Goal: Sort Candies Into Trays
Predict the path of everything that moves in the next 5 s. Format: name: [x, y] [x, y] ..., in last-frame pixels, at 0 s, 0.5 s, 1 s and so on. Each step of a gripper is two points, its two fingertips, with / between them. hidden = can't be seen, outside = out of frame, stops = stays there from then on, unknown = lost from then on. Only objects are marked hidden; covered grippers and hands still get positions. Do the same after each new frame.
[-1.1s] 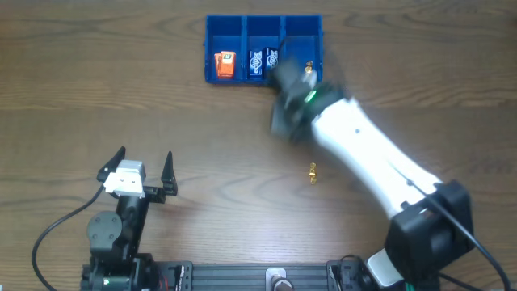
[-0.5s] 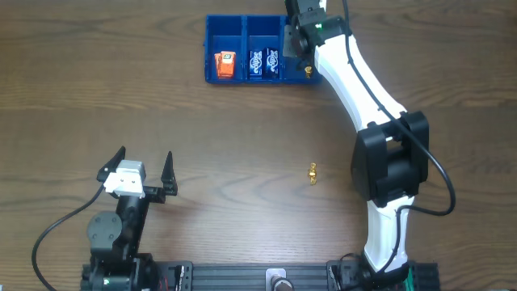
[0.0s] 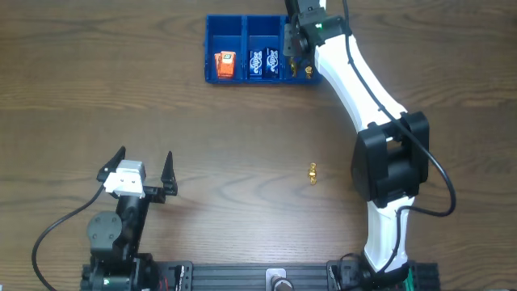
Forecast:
gold-wrapped candy: [313, 174] [313, 174] hidden hidden hidden hidden hidden hidden hidden [302, 40] [302, 40]
robot's right gripper: [297, 40]/[311, 41] [306, 118]/[322, 118] [299, 171]/[313, 171] [300, 175]/[314, 176] [302, 173]/[311, 174] [307, 171]/[312, 172] [315, 22]/[321, 23] [304, 25]/[309, 26] [296, 26]/[313, 27] [312, 32]/[351, 33] [355, 99]/[401, 102]

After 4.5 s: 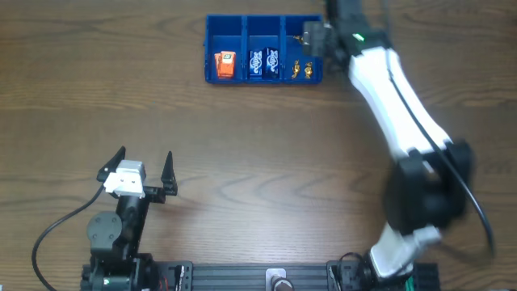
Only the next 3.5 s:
robot's right gripper: [312, 32]/[351, 33] [355, 99]/[401, 102] [371, 139]/[414, 147] [361, 145]/[403, 147] [357, 147]/[400, 146] stops

